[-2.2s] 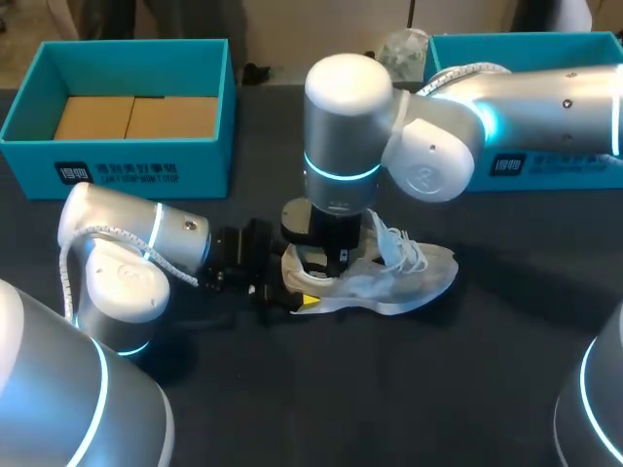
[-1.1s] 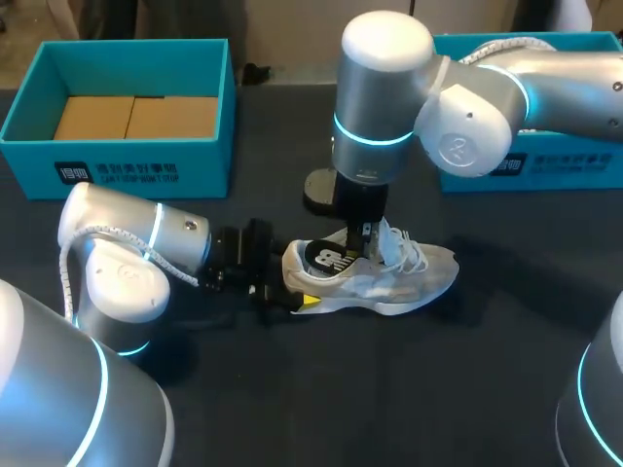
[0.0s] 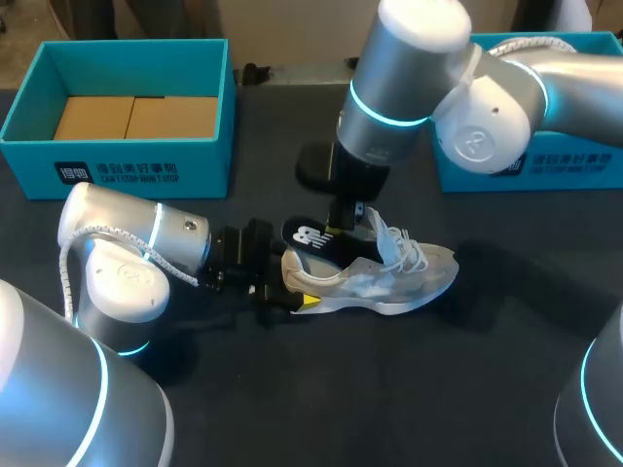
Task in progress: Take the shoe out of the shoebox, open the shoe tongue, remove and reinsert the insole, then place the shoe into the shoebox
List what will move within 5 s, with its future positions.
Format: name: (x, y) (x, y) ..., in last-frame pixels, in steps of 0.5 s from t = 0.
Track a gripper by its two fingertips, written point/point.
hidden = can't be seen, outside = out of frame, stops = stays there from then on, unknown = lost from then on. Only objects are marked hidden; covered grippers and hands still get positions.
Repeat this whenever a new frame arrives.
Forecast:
robot's right gripper: (333, 231)/(333, 231) (326, 228)/(326, 228) (319, 234)/(321, 221) (327, 235)/(332, 203) (324, 237)/(327, 204) (329, 240)/(323, 218) (336, 242)/(327, 227) (334, 251)/(321, 240) (328, 254)/(320, 248) (322, 254)/(316, 250) (315, 253)/(313, 252)

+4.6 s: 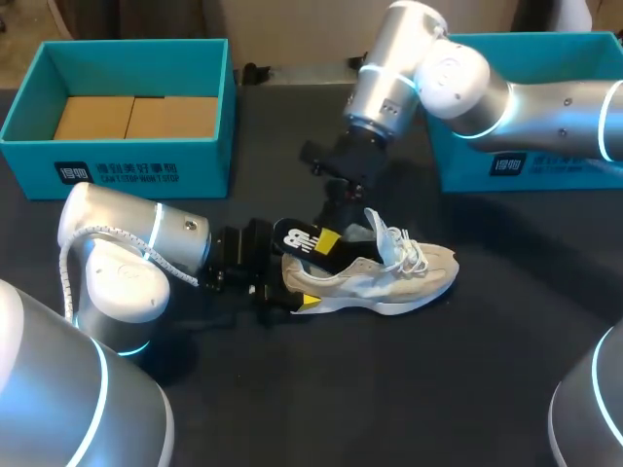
black insole: (347, 257) (347, 257) (335, 243) (326, 206) (326, 174) (330, 163) (326, 160) (312, 141) (325, 119) (338, 103) (347, 111)
robot's right gripper: (321, 254)/(315, 251) (314, 253)/(313, 253) (300, 225)/(299, 224) (295, 176)/(294, 176) (299, 139)/(299, 138) (305, 132)/(305, 131) (305, 131)/(304, 131) (287, 102)/(286, 102) (298, 68)/(297, 69) (319, 50)/(318, 51) (328, 57)/(327, 57)

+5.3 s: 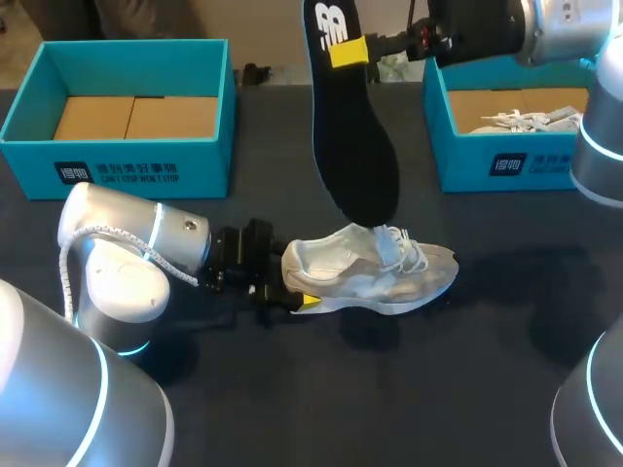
black insole: (351, 116) (367, 116) (389, 142) (386, 161) (385, 172) stops
robot's left gripper: (316, 266)/(319, 301) (316, 266)/(319, 301) (316, 266)/(319, 301) (316, 266)/(319, 301) (316, 266)/(319, 301) (316, 266)/(319, 301) (310, 262)/(312, 301) (299, 258)/(301, 296) (295, 252)/(298, 288) (296, 237)/(301, 276) (304, 227)/(308, 267)
robot's right gripper: (331, 60)/(331, 60) (350, 59)/(350, 59) (374, 80)/(374, 80) (364, 97)/(364, 98) (362, 108)/(362, 109) stops

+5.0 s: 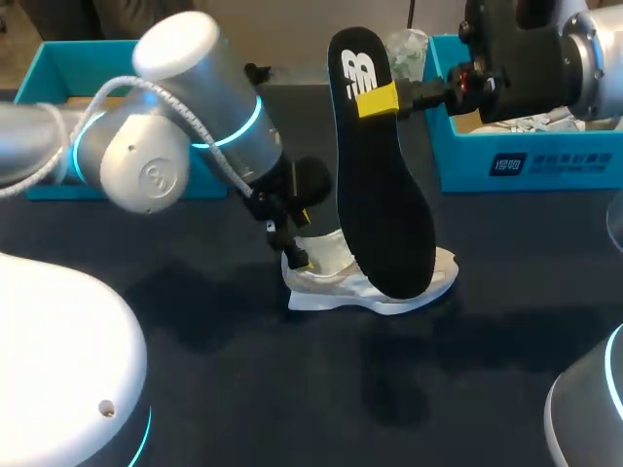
white and beige sneaker: (369, 273) (369, 273) (369, 273) (369, 273) (369, 273) (369, 273) (370, 274) (370, 275) (369, 275) (359, 271) (349, 267)
robot's left gripper: (304, 227)/(308, 267) (313, 221)/(317, 261) (317, 220)/(322, 259) (319, 224)/(324, 263) (320, 223)/(327, 262) (344, 213)/(350, 249) (357, 232)/(359, 251) (353, 246)/(354, 258) (356, 260)/(356, 262) (355, 250)/(354, 251) (351, 245)/(350, 246)

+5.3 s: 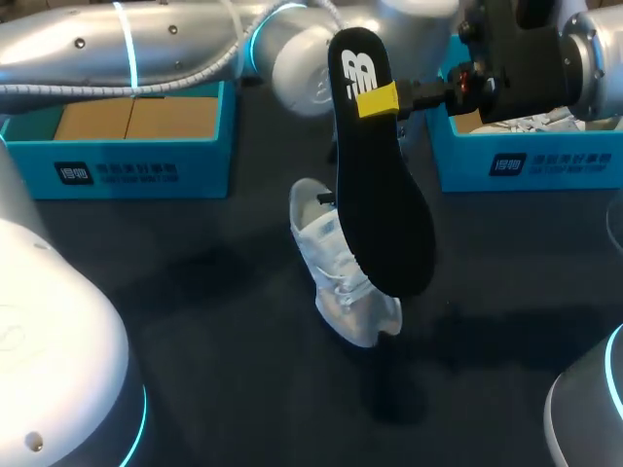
white and beige sneaker: (344, 265) (329, 273) (328, 262) (333, 267) (329, 280) (327, 288) stops
black insole: (382, 173) (382, 173) (382, 173) (382, 173) (382, 173) (382, 173) (382, 173) (382, 173) (399, 166) (433, 149) (435, 148)
robot's left gripper: (350, 245)/(348, 246) (339, 254)/(337, 254) (340, 246)/(339, 245) (346, 253)/(344, 253) (344, 269)/(342, 269) (343, 276)/(336, 274) (372, 257)/(330, 252) (391, 209)/(342, 217) (389, 177)/(338, 192) (381, 146)/(331, 170) (365, 134)/(321, 164)
robot's right gripper: (358, 110)/(358, 110) (358, 110)/(358, 110) (358, 110)/(358, 110) (358, 110)/(358, 110) (358, 110)/(358, 110) (358, 110)/(358, 110) (358, 110)/(358, 110) (358, 110)/(358, 110) (372, 102)/(372, 103) (435, 70)/(436, 72) (434, 79)/(434, 80)

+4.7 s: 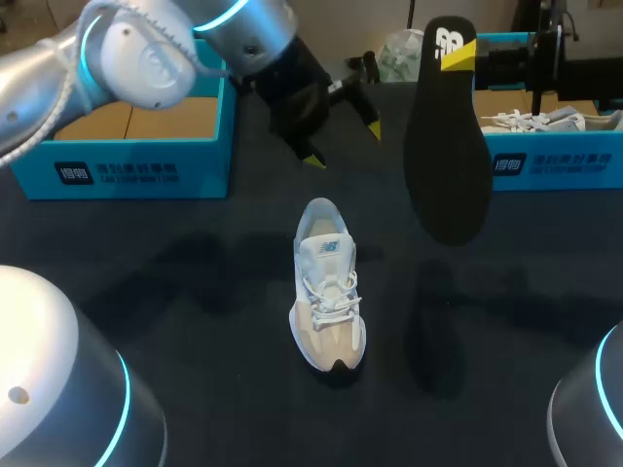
black insole: (448, 141) (436, 147) (436, 139) (435, 123) (421, 121) (403, 123) (386, 125) (379, 116) (361, 114) (352, 115) (352, 113)
robot's left gripper: (374, 135)/(326, 161) (362, 134)/(321, 166) (365, 112)/(334, 148) (361, 95)/(344, 136) (365, 88)/(357, 131) (378, 96)/(376, 126) (382, 107)/(381, 119) (380, 108)/(380, 111) (354, 108)/(354, 111) stops
robot's right gripper: (442, 69)/(442, 71) (434, 79)/(434, 81) (448, 70)/(449, 72) (441, 63)/(442, 65) (408, 72)/(409, 74) (381, 73)/(381, 75) (379, 73)/(379, 75) (378, 70)/(379, 89) (416, 66)/(418, 114) (440, 75)/(438, 121) (440, 74)/(438, 121)

